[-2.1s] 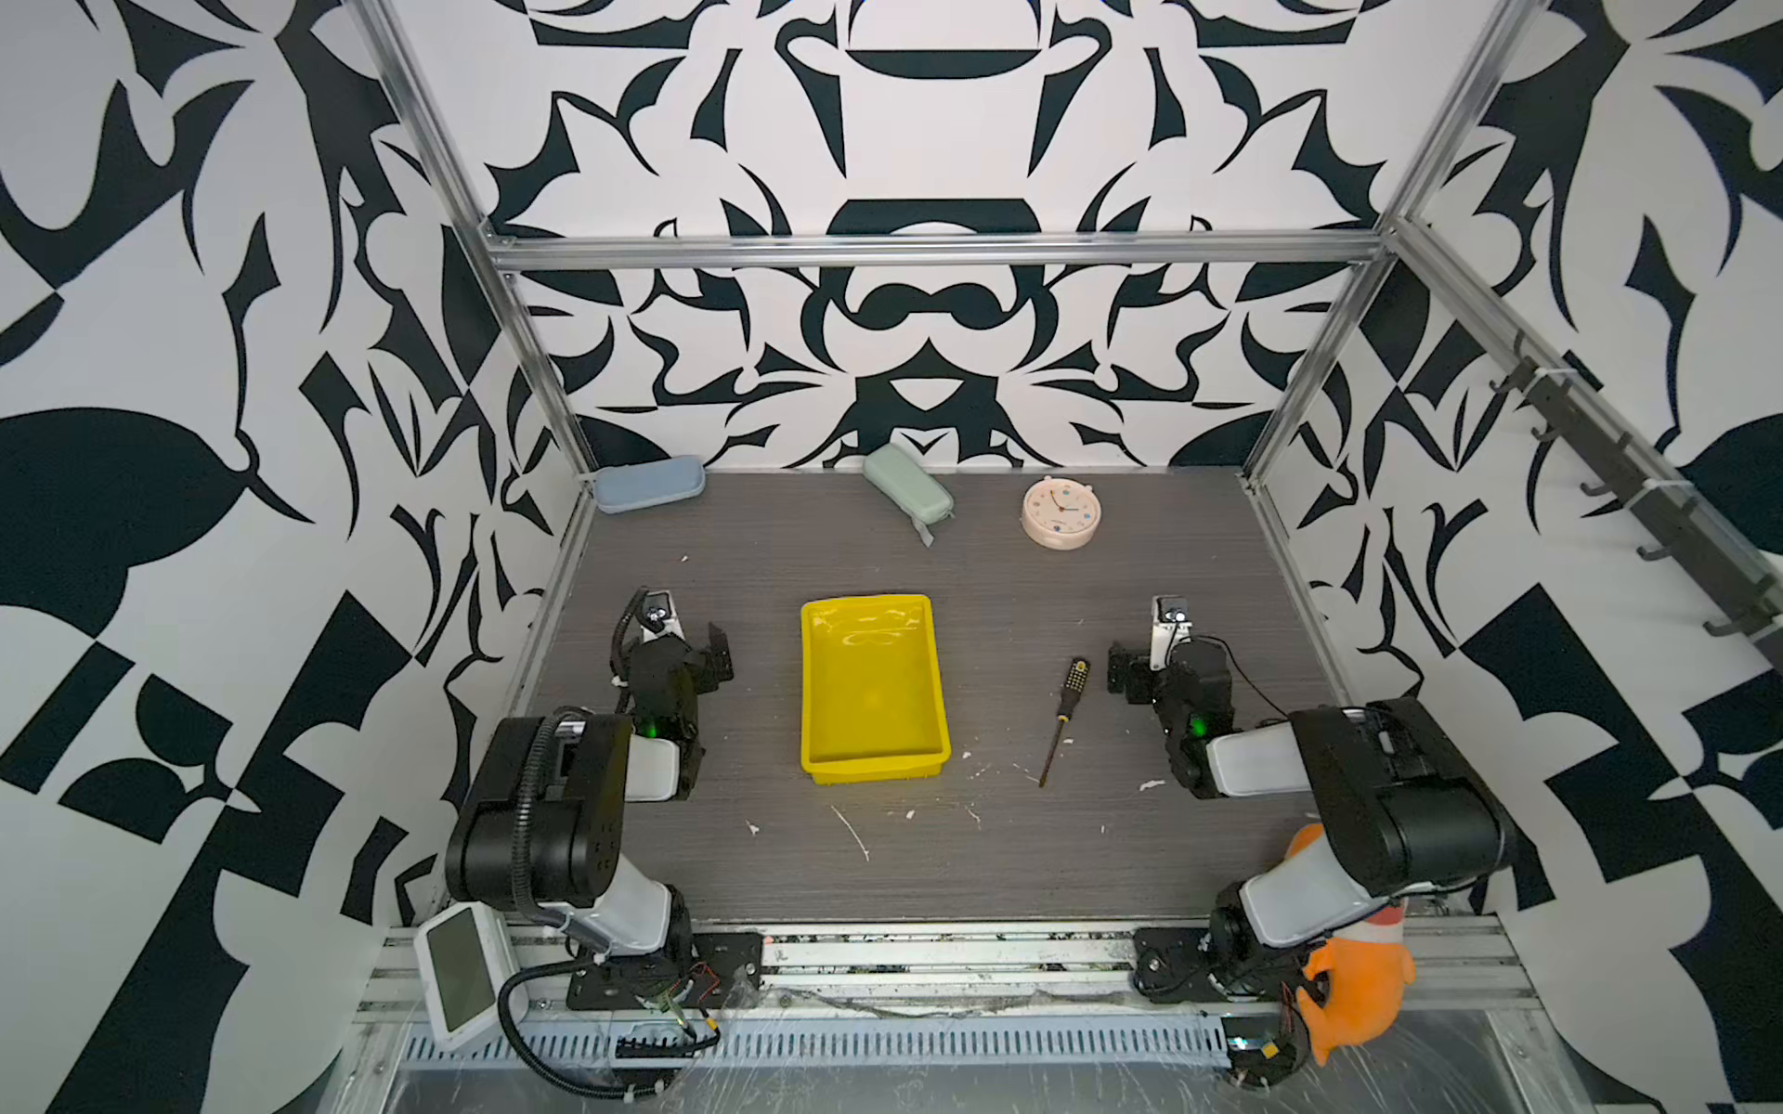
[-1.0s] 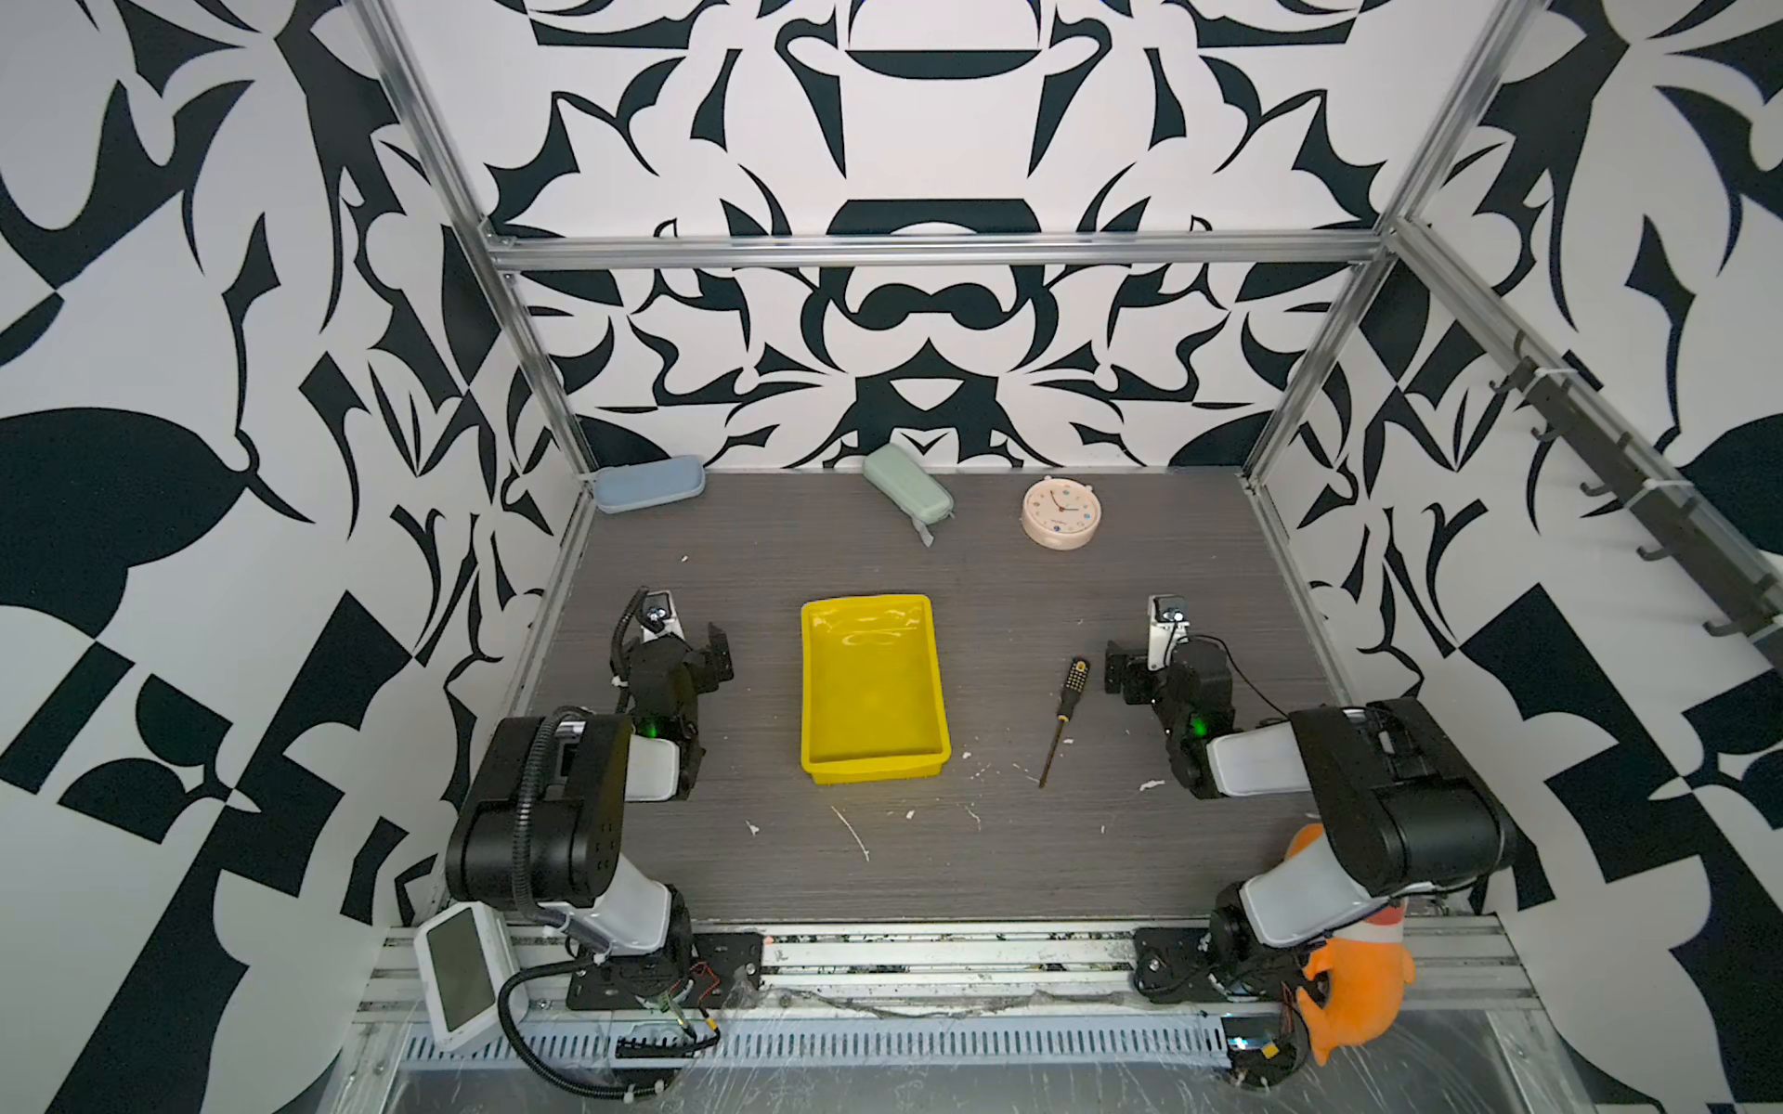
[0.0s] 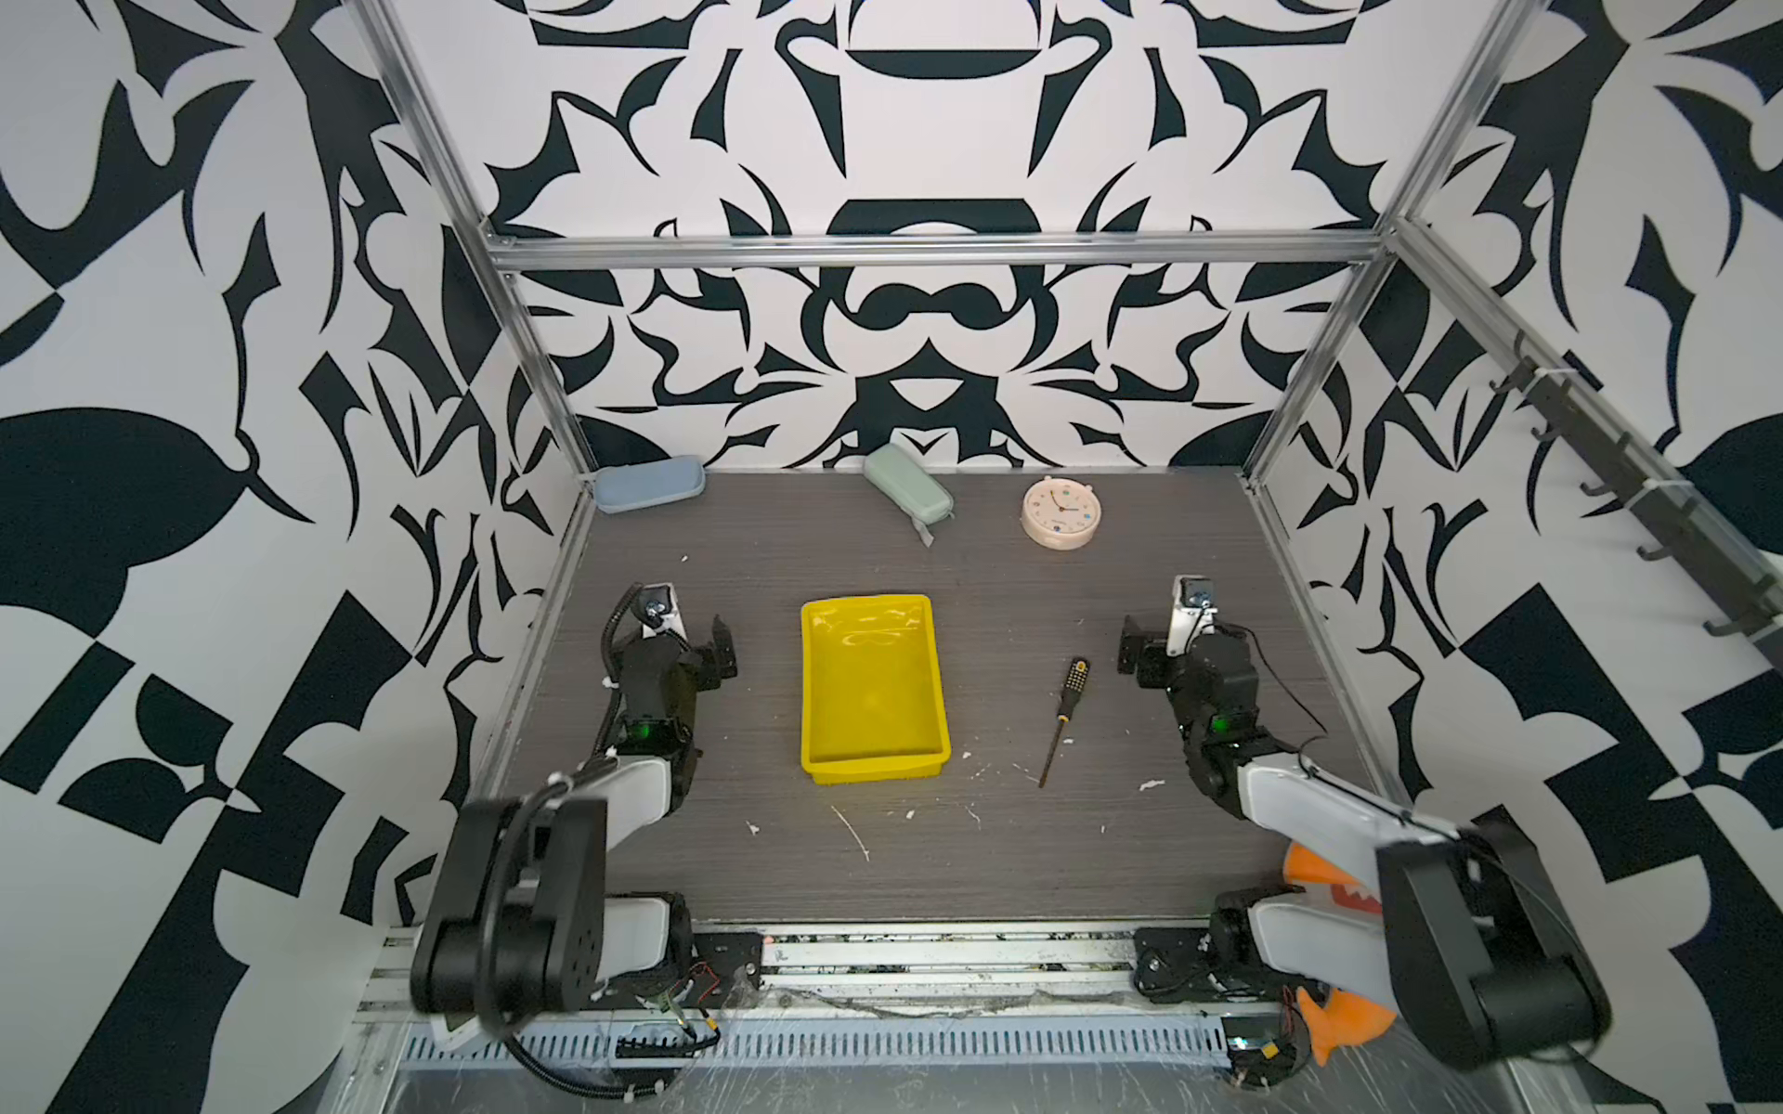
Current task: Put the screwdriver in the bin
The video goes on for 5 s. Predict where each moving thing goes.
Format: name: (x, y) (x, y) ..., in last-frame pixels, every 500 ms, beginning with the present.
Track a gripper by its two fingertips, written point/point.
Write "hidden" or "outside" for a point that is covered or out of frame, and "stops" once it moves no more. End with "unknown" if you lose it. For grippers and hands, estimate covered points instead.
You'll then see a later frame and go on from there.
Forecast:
black-handled screwdriver: (1064, 716) (1064, 716) (1064, 716) (1064, 716) (1064, 715) (1063, 714) (1068, 707) (1020, 677) (918, 665) (870, 673) (859, 682)
left gripper: (638, 621)/(719, 618) (663, 677)/(733, 660) (639, 731)/(691, 730) (653, 737)/(704, 740) (658, 735)/(711, 735) stops
right gripper: (1128, 621)/(1212, 621) (1178, 652)/(1243, 663) (1176, 663)/(1232, 675) (1089, 671)/(1136, 683) (1056, 690)/(1095, 696) (1057, 690)/(1086, 695) (1062, 684)/(1085, 690) (1013, 656)/(1035, 661) (906, 646)/(929, 648) (856, 657)/(881, 657) (845, 665)/(870, 665)

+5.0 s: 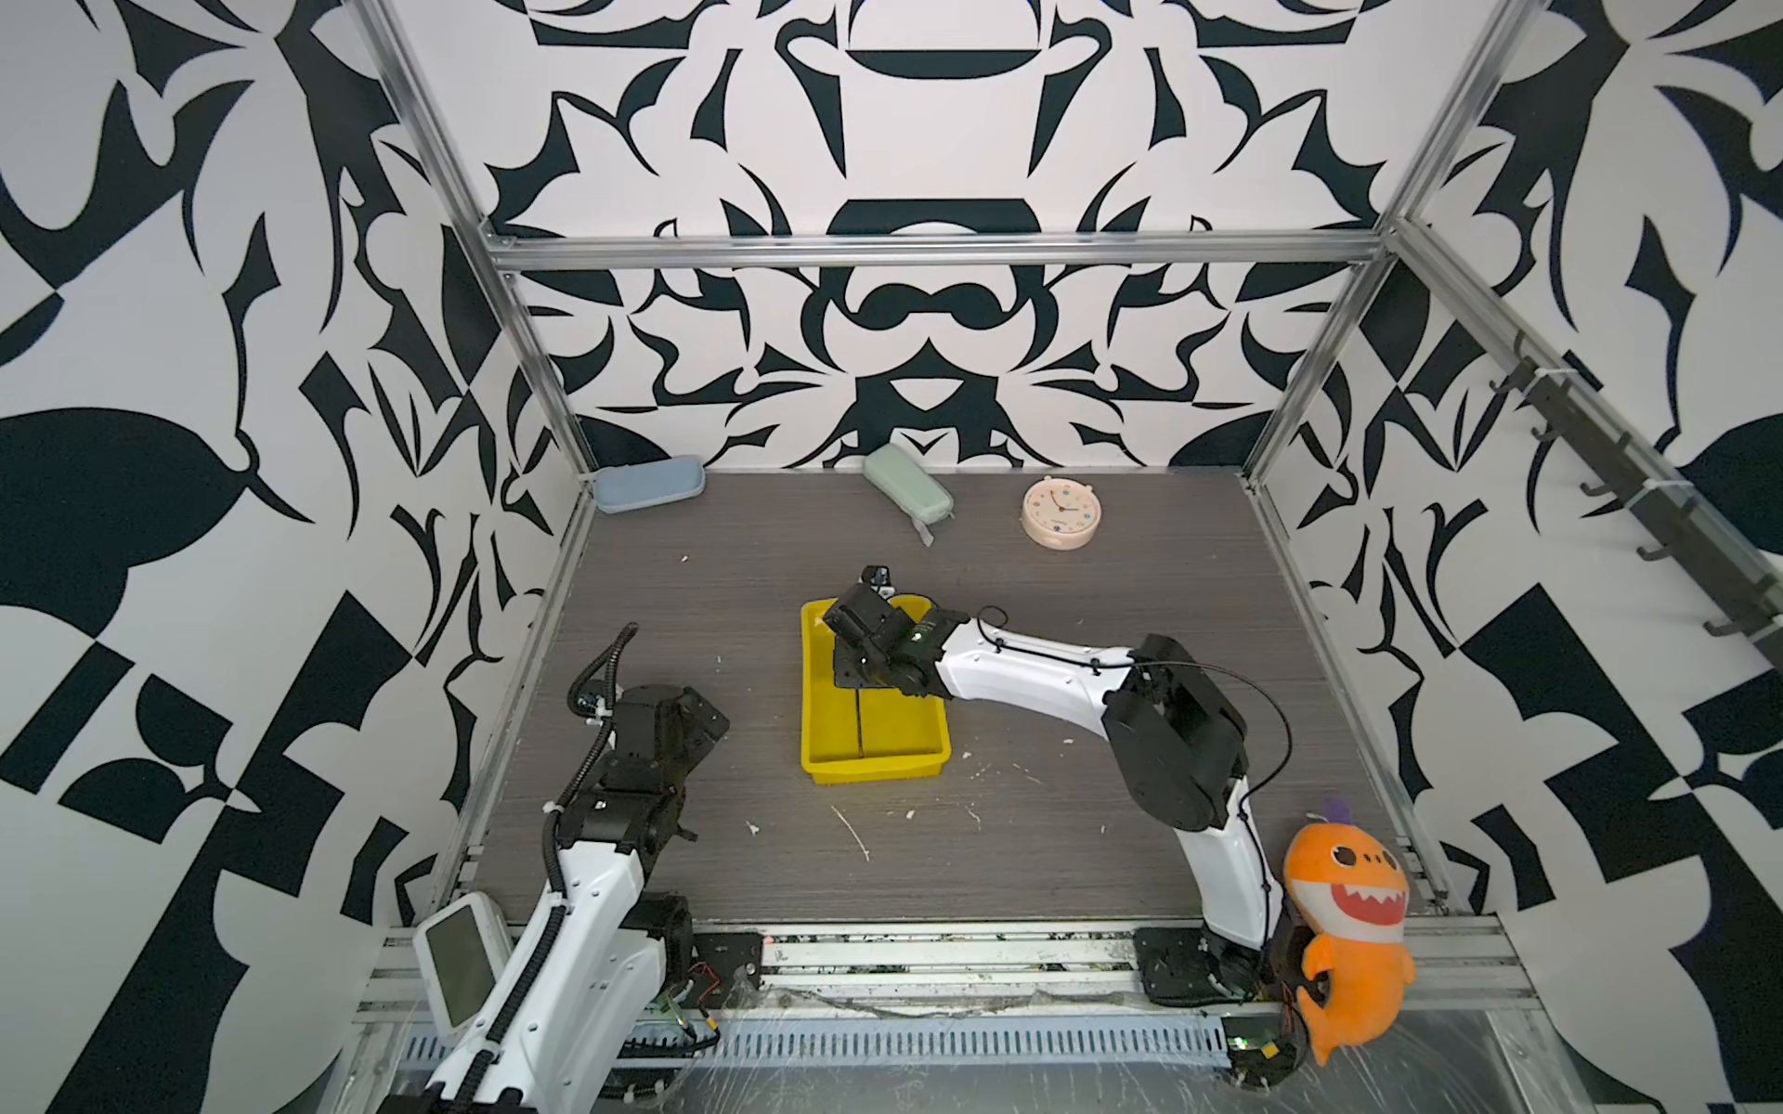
left gripper: (663, 730)/(722, 730) (663, 730)/(719, 730) (663, 730)/(719, 730) (663, 732)/(722, 732) (666, 732)/(724, 732) (666, 730)/(724, 732) (666, 730)/(724, 732) (665, 728)/(724, 730) (648, 694)/(713, 696) (624, 625)/(708, 612) (630, 646)/(713, 635)
right gripper: (844, 666)/(869, 666) (860, 653)/(894, 654) (908, 626)/(952, 627) (990, 619)/(1074, 600) (1098, 632)/(1180, 620) (1148, 646)/(1226, 646) (1140, 643)/(1215, 646) (1133, 636)/(1214, 639) stops

